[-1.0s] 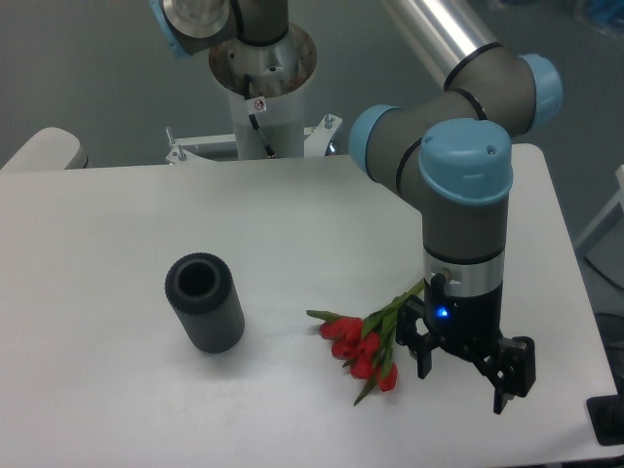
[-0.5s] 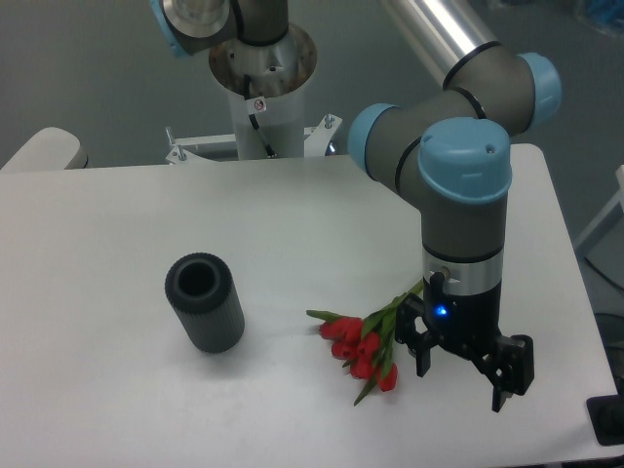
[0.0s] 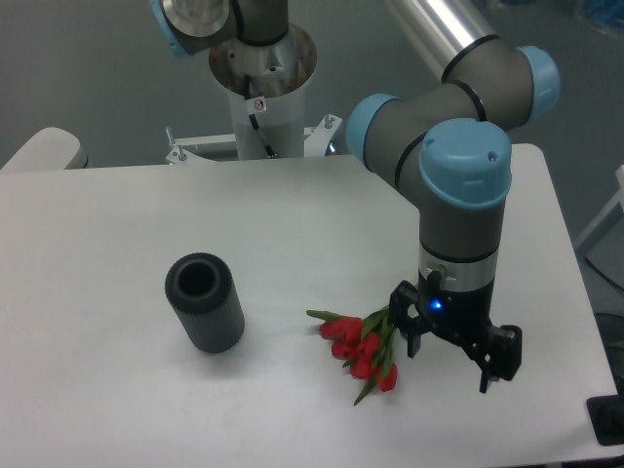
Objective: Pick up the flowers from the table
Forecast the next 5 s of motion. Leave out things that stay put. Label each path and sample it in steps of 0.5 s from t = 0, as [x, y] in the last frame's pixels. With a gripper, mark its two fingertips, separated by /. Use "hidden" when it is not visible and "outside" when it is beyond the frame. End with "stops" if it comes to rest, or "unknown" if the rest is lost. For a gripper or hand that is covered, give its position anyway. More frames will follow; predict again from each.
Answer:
gripper: [481, 389]/[414, 356] [468, 344]/[411, 313] [457, 337]/[405, 308] [442, 319]/[397, 286] [422, 313]/[379, 284] [410, 321]/[367, 291] [401, 327]/[360, 296] [399, 330]/[359, 300] [400, 329]/[360, 299] [391, 326]/[366, 307] [388, 325]/[374, 314]

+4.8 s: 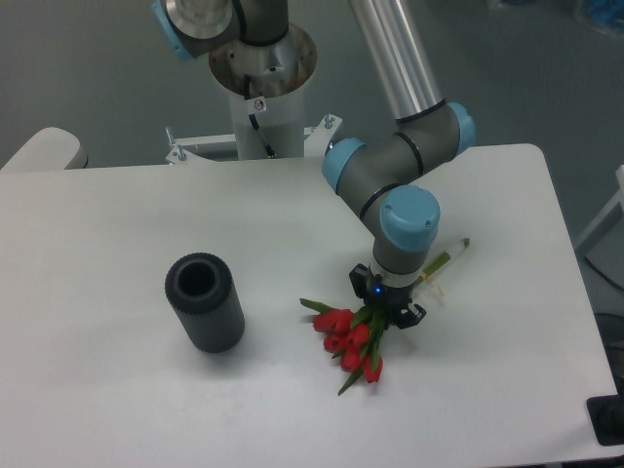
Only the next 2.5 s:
bouquet of red tulips: [371, 321] [377, 324] [375, 334] [351, 367] [339, 385] [347, 387]
gripper: [388, 325]/[370, 312] [387, 322]/[378, 315] [400, 329]/[390, 322] [371, 372]/[360, 363] [355, 391]/[341, 382] [361, 393]/[346, 384]

